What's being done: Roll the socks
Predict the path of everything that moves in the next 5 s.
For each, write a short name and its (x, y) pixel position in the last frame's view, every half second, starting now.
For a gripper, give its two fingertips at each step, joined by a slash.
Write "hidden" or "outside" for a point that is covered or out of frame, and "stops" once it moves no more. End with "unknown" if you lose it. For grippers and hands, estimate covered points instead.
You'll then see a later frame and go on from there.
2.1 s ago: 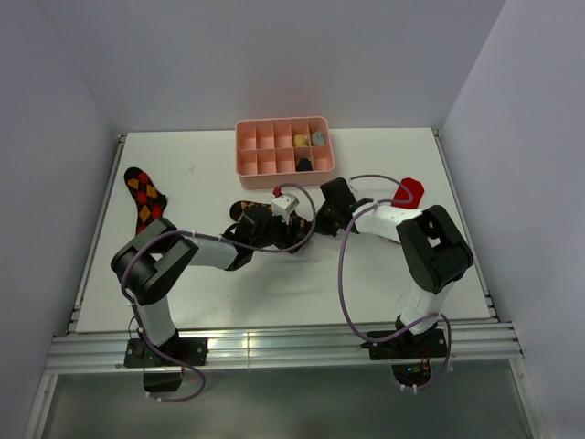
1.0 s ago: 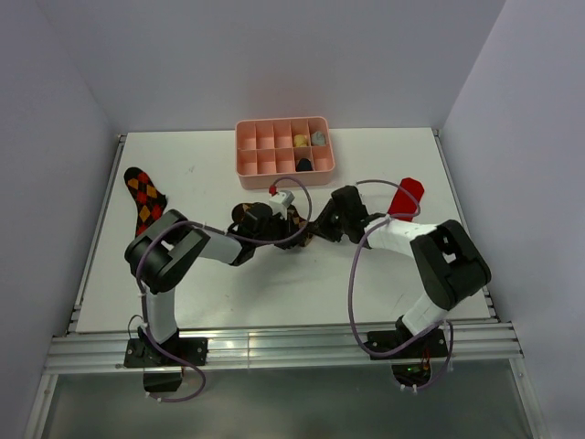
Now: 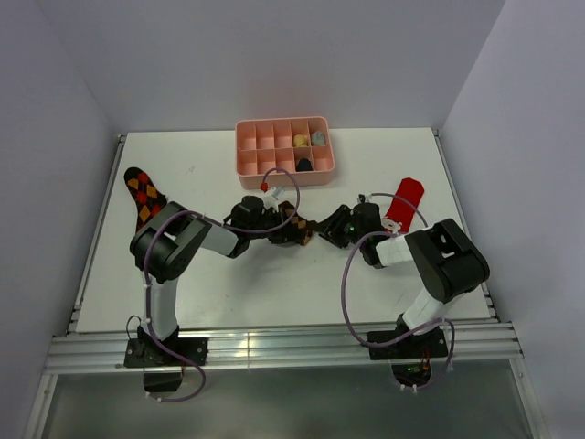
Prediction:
robot's left gripper: (303, 237)/(303, 237) (304, 237)/(304, 237) (305, 237)/(305, 237) (305, 237)/(305, 237) (304, 238)/(304, 238) (304, 238)/(304, 238) (298, 236)/(304, 235) (299, 231)/(313, 240) (302, 233)/(317, 250) (303, 230)/(316, 246) (309, 230)/(319, 243)

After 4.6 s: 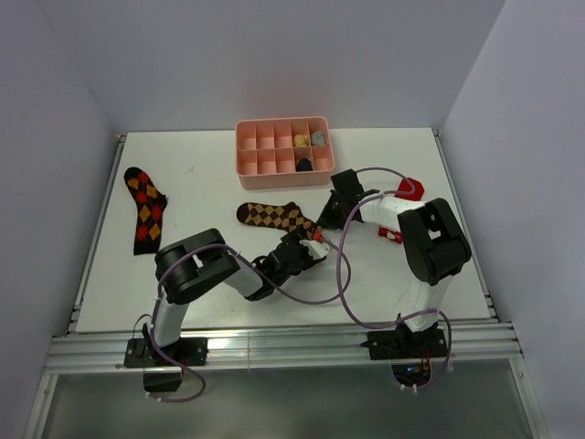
robot's left gripper: (303, 230)/(316, 246) (310, 230)/(319, 241) (311, 234)/(314, 236) (310, 235)/(310, 235) (300, 233)/(300, 233) (300, 239)/(300, 239) (298, 240)/(298, 240) (298, 240)/(298, 240) (292, 238)/(299, 235) (290, 238)/(306, 245) (297, 238)/(314, 257)
robot's right gripper: (319, 226)/(319, 226) (318, 226)/(318, 226) (318, 226)/(318, 226) (314, 224)/(319, 227) (310, 217)/(320, 224) (305, 217)/(316, 225) (305, 226)/(315, 235) (300, 231)/(305, 235) (304, 231)/(304, 231) (309, 229)/(309, 229) (310, 231)/(310, 231)

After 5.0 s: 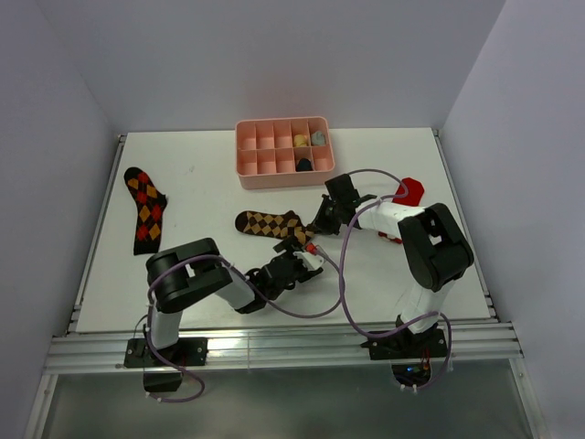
brown and yellow argyle sock: (275, 225) (275, 225) (276, 225) (278, 226) (280, 230) (282, 231) (284, 231) (297, 227) stops
robot's left gripper: (297, 238)/(313, 256) (299, 235)/(310, 248) (302, 238)/(302, 238) (296, 240)/(296, 240) (294, 241)/(294, 241) (295, 244)/(295, 244) (299, 242)/(299, 242) (316, 237)/(317, 237) (296, 231)/(314, 242) (306, 232)/(321, 250) (315, 234)/(324, 249)
robot's right gripper: (310, 231)/(310, 231) (310, 231)/(310, 231) (310, 228)/(310, 228) (303, 218)/(313, 225) (301, 222)/(316, 232) (296, 228)/(308, 238) (303, 231)/(303, 231) (326, 228)/(327, 230) (328, 231)/(329, 232) stops

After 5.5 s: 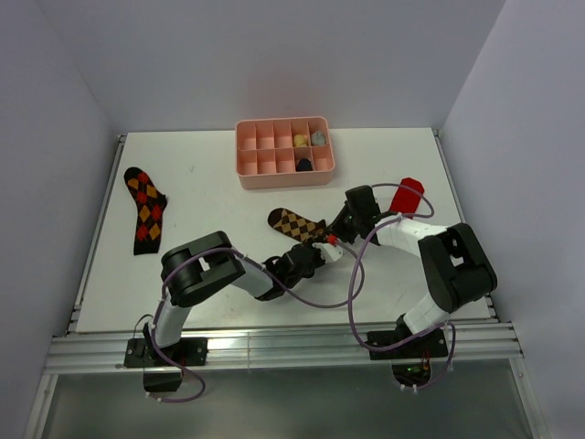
brown and yellow argyle sock: (298, 226) (296, 226) (293, 228) (291, 230) (292, 231) (294, 231) (294, 230) (293, 230) (294, 231) (293, 232) (288, 233)
robot's left gripper: (319, 241)/(321, 244) (315, 239)/(316, 239) (303, 237)/(303, 237) (301, 238)/(301, 238) (305, 238)/(305, 238) (297, 237)/(304, 237) (294, 233)/(312, 245) (304, 234)/(319, 251) (311, 240)/(312, 241) (307, 245)/(308, 246) (294, 240)/(295, 240)
robot's right gripper: (325, 233)/(327, 234) (319, 222)/(331, 232) (310, 218)/(325, 229) (303, 222)/(316, 234) (305, 227)/(309, 231) (310, 229)/(311, 230) (314, 229)/(316, 230) (315, 229)/(317, 231) (315, 229)/(317, 230) (310, 224)/(320, 230) (303, 221)/(317, 230)

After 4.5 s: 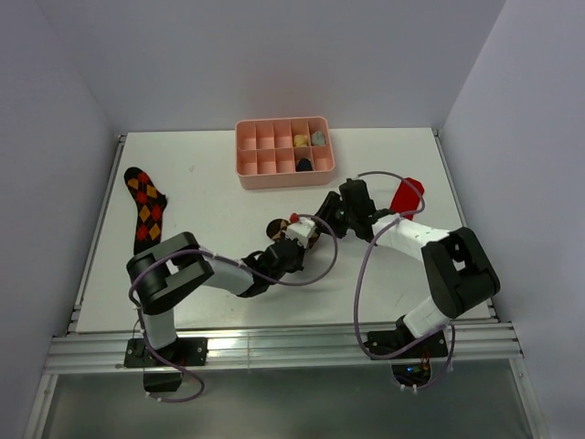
brown and yellow argyle sock: (292, 232) (288, 233) (287, 233) (286, 232) (288, 232) (290, 230) (292, 228) (295, 226) (295, 222) stops
robot's left gripper: (306, 245)/(307, 245) (294, 240)/(294, 240) (293, 240)/(294, 239) (294, 240)/(295, 239) (291, 240)/(296, 238) (278, 232)/(298, 236) (293, 236)/(313, 251) (299, 237)/(302, 240) (300, 236)/(300, 236) stops
robot's right gripper: (310, 222)/(320, 229) (303, 221)/(317, 230) (296, 228)/(311, 238) (296, 230)/(304, 236) (300, 232)/(300, 232) (305, 231)/(305, 231) (305, 231)/(306, 231) (306, 229)/(307, 229) (302, 223)/(311, 229) (297, 215)/(313, 225) (296, 216)/(311, 226)

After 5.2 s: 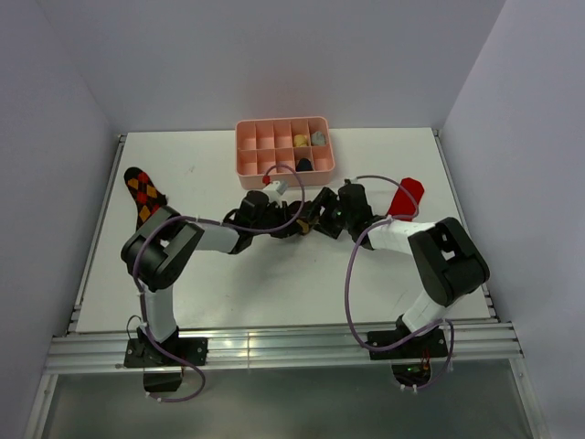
brown and yellow argyle sock: (300, 218) (309, 217) (311, 218) (312, 221) (312, 224) (312, 225) (314, 227) (318, 226) stops
robot's left gripper: (301, 229)/(301, 229) (310, 229)/(310, 229) (307, 228)/(313, 231) (287, 201)/(293, 202) (294, 205)/(304, 207) (300, 214)/(300, 214) (295, 219)/(295, 219) (289, 217)/(305, 220) (309, 229)/(326, 242) (320, 230)/(325, 234) (321, 231)/(324, 233)
robot's right gripper: (300, 214)/(315, 226) (307, 215)/(320, 228) (318, 223)/(318, 223) (315, 227)/(317, 229) (314, 229)/(316, 231) (315, 229)/(317, 231) (321, 230)/(323, 231) (321, 229)/(323, 231) (323, 229)/(325, 231) (323, 229)/(325, 231) (320, 225)/(329, 234)

